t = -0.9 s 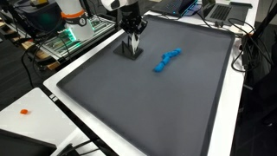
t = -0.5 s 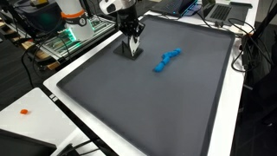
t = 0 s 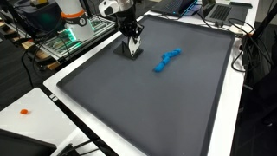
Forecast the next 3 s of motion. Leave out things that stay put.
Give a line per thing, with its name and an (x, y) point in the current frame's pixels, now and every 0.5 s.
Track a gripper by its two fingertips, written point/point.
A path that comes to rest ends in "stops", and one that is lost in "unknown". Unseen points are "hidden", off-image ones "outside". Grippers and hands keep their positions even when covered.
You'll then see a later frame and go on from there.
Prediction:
gripper: (135, 43)/(136, 43) (136, 45)/(136, 45) (136, 47)/(137, 47) (133, 47)/(139, 47) (124, 41)/(140, 40) (131, 18)/(152, 12) (148, 11)/(166, 3)

